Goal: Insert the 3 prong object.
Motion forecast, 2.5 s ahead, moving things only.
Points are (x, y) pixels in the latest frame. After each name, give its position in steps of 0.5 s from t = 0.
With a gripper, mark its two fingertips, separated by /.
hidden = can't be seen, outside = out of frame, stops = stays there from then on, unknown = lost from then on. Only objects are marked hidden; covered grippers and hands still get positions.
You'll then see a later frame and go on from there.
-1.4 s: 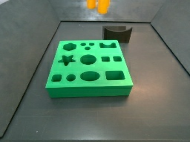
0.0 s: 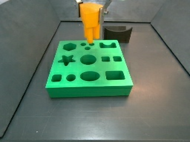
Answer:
orange three-prong peg: (91, 21) (91, 25) (90, 29) (90, 31) (89, 31) (88, 30)
robot gripper: (79, 17)/(101, 23) (80, 21)/(100, 27) (80, 25)/(100, 32) (79, 27)/(99, 33) (78, 27)/(98, 32) (77, 27)/(97, 32)

